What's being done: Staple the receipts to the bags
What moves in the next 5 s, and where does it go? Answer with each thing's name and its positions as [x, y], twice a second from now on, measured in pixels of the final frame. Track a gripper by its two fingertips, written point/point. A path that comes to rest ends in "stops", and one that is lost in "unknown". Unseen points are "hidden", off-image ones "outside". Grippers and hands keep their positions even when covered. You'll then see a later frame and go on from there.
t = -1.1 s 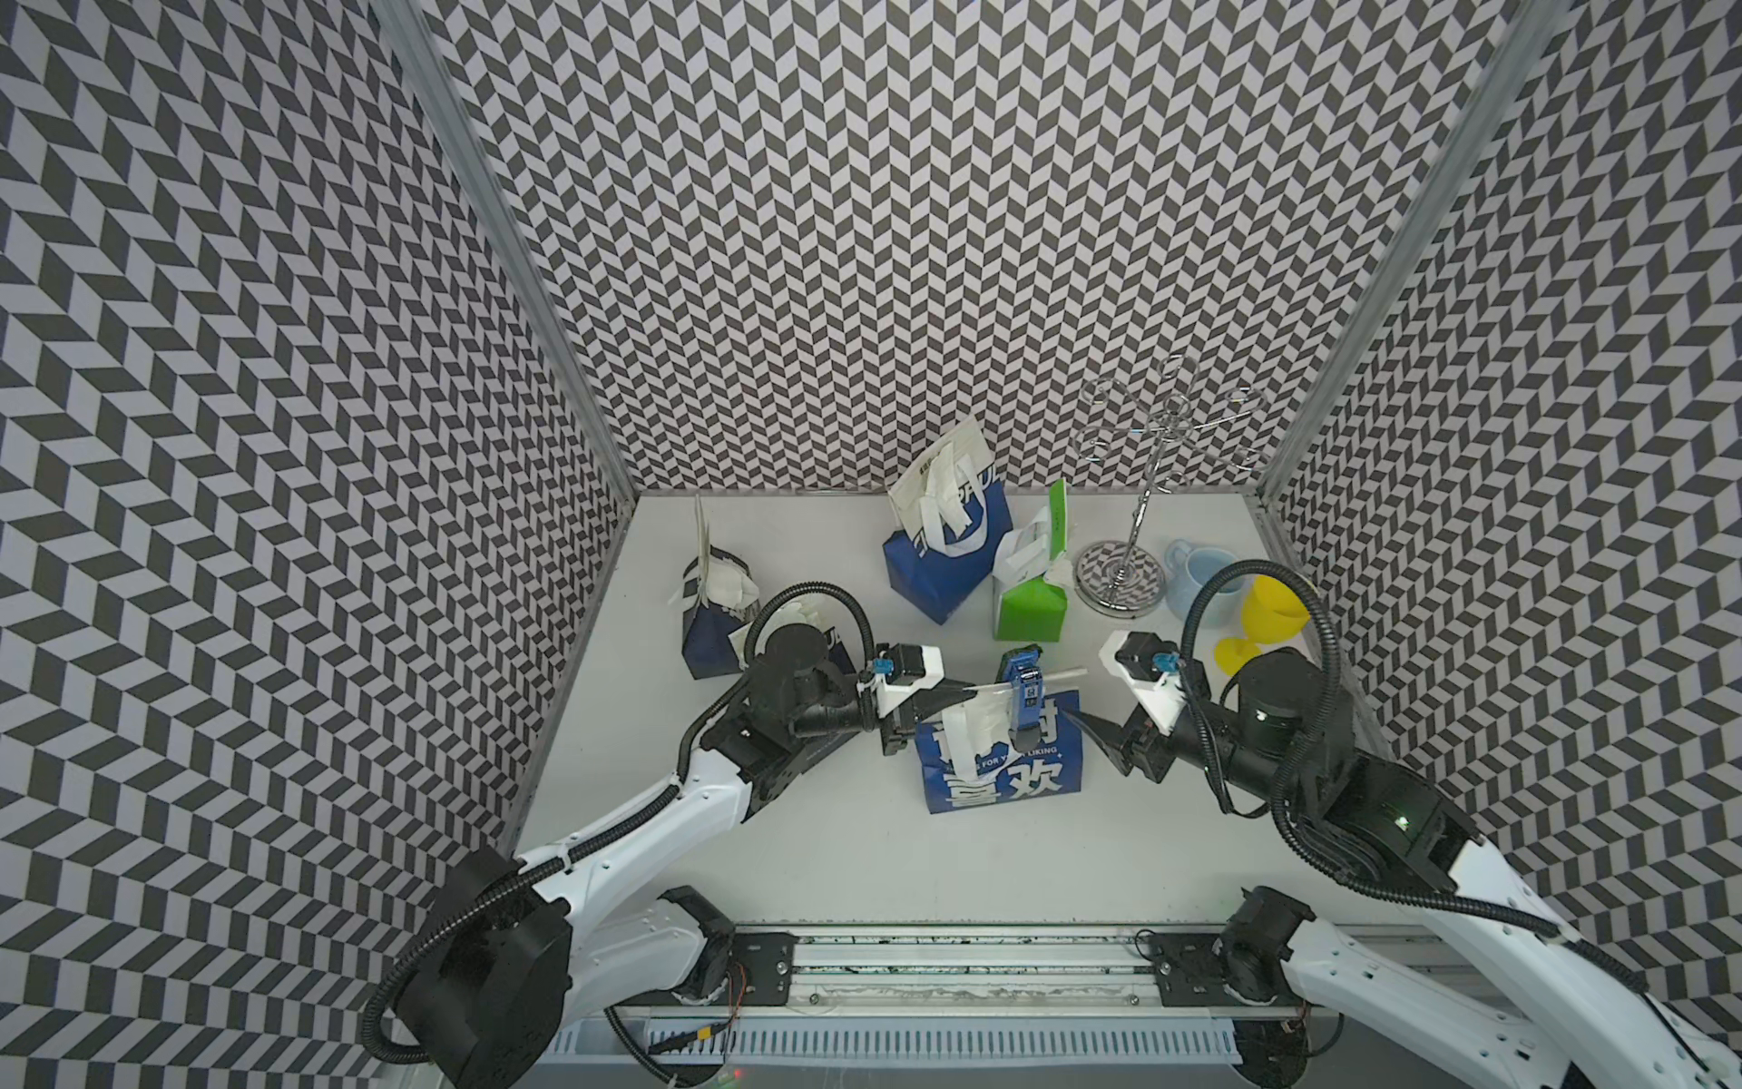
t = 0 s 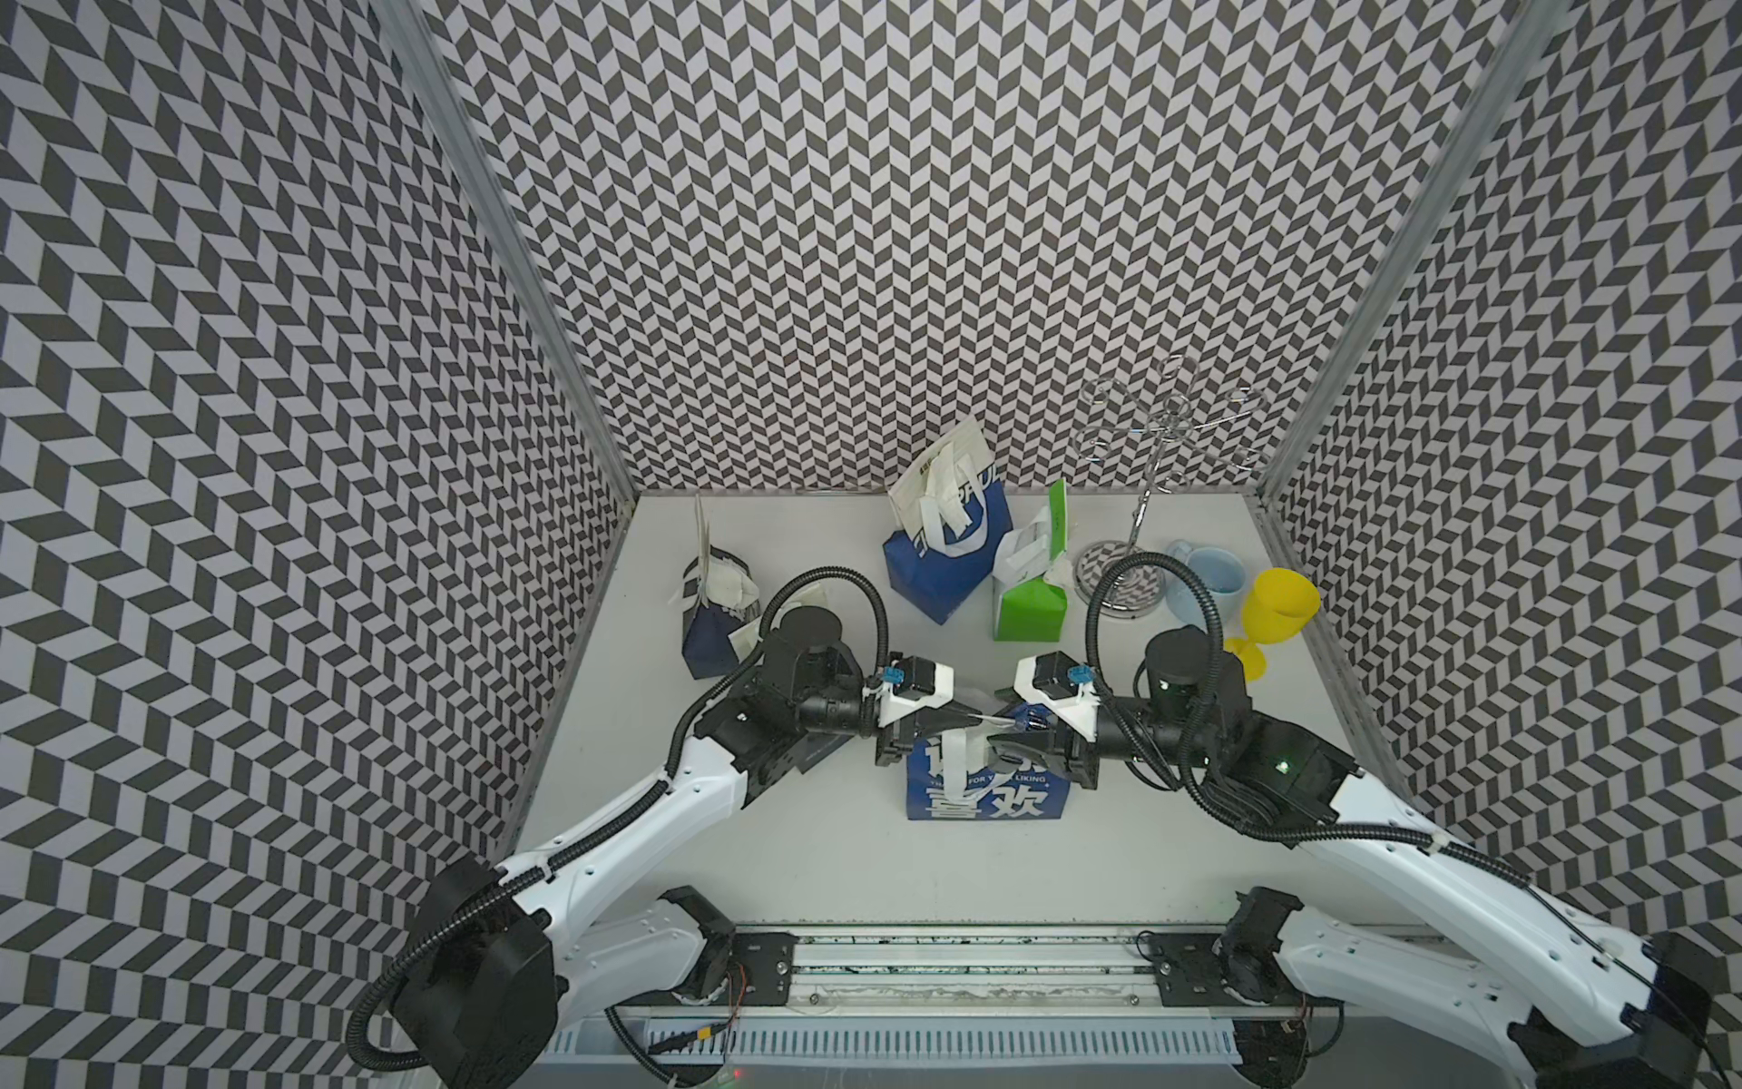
blue bag with white Chinese characters: [985, 768] [985, 768] [985, 768] [983, 768] [983, 767] [985, 762] [990, 748] [997, 740] stops
blue stapler: [1026, 721] [1026, 719] [1026, 718] [1025, 724] [1017, 722] [1002, 713] [1013, 681] [1037, 665] [1049, 666] stops
robot's left gripper: [981, 719]/[981, 721] [980, 714]/[980, 717] [978, 708]/[978, 710] [979, 713]/[979, 715] [978, 704]/[978, 706] [983, 701]/[983, 703] [988, 658]/[989, 660] [1012, 670]/[1013, 672] stops
robot's right gripper: [988, 739]/[994, 702] [988, 729]/[1004, 676] [1027, 719]/[1058, 653] [1014, 761]/[1035, 692] [1010, 724]/[1011, 721] [1012, 714]/[1030, 677] [1027, 732]/[1043, 691] [1007, 689]/[1024, 672] [1051, 664]/[1073, 644] [1058, 681]/[1087, 663] [1035, 665]/[1048, 657]

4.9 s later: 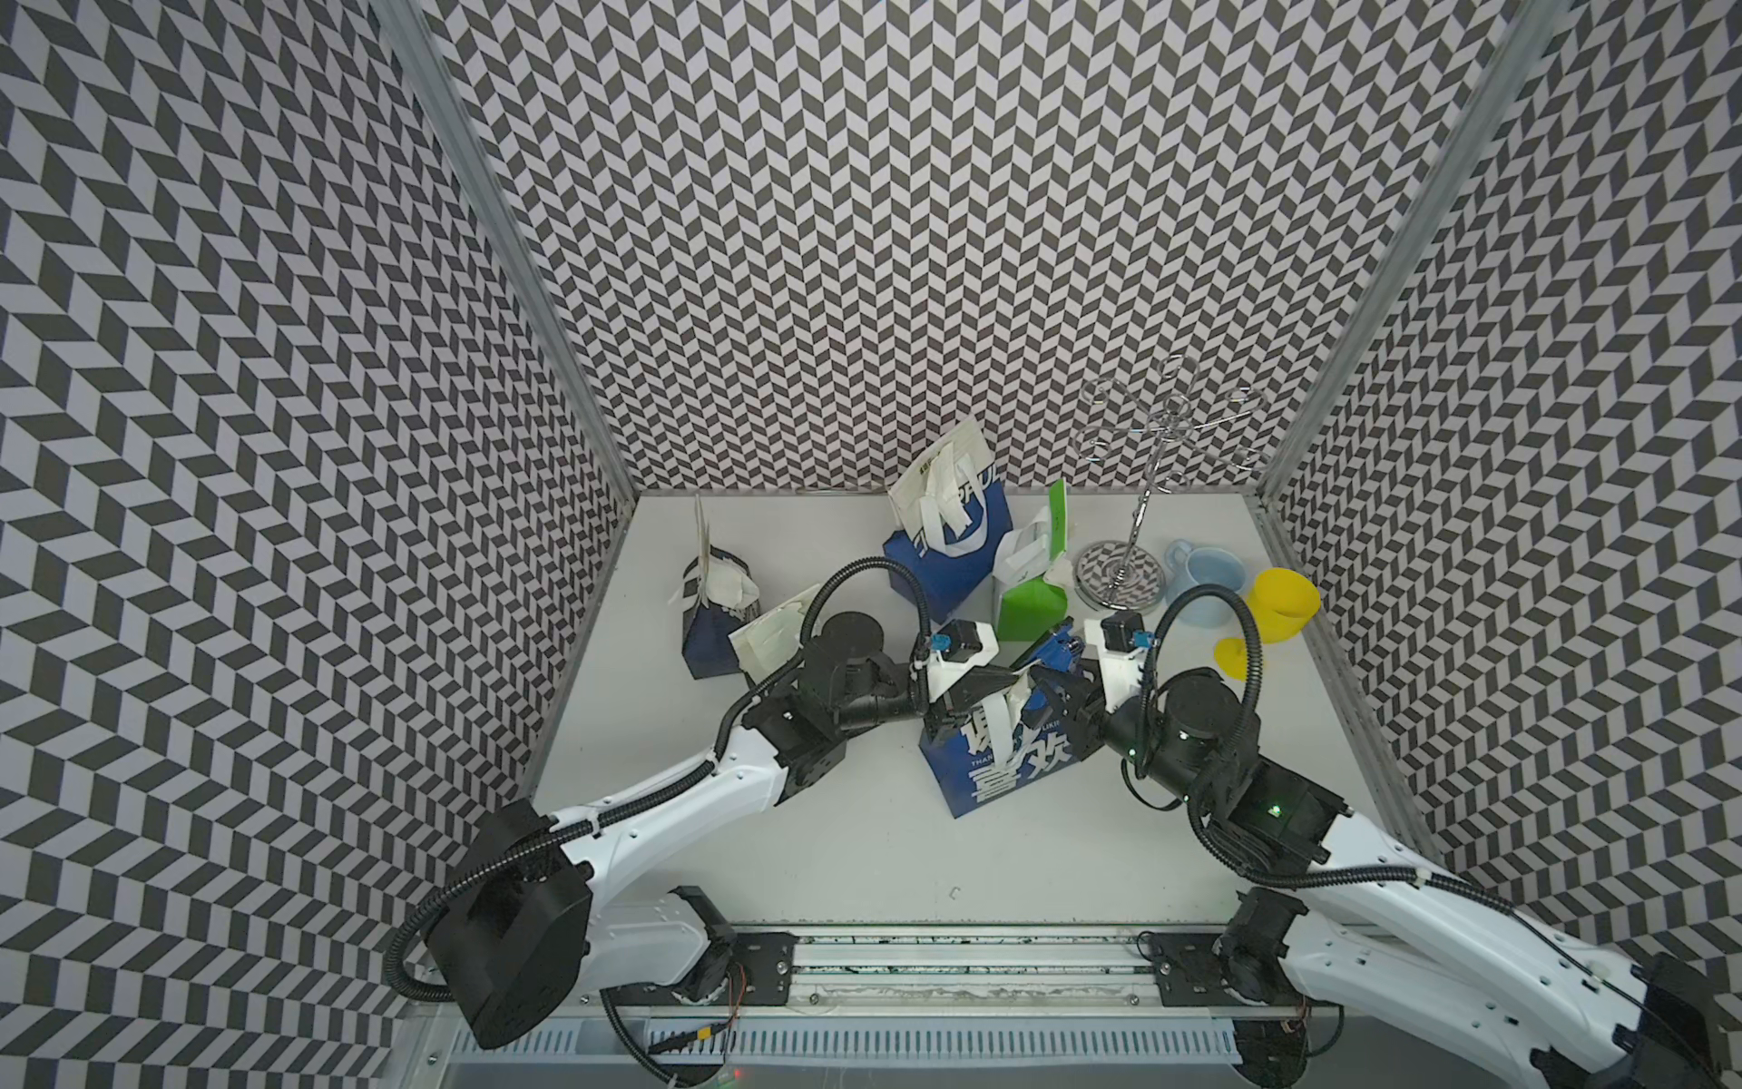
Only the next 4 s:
blue stapler: [1056, 667] [1080, 641] [1123, 616] [1161, 654] [1121, 703] [1111, 716] stops
large navy bag with white handles: [822, 672] [822, 672] [819, 675] [808, 684] [808, 689] [806, 689] [794, 691] [789, 700] [833, 746]
robot's left gripper: [1016, 678]/[1017, 680] [1016, 671]/[1017, 672] [1002, 649]/[1010, 666] [946, 560]/[1001, 634] [811, 534]/[893, 564] [750, 596]/[829, 603] [705, 618]/[778, 607] [670, 618]/[739, 594] [673, 660]/[740, 644]
robot's right gripper: [1036, 665]/[1048, 658] [1048, 646]/[1062, 637] [1132, 601]/[1152, 598] [1151, 663]/[1169, 662] [1109, 678]/[1125, 679] [1154, 644]/[1216, 665] [1179, 640]/[1252, 668] [1176, 619]/[1248, 637] [1165, 622]/[1236, 634]

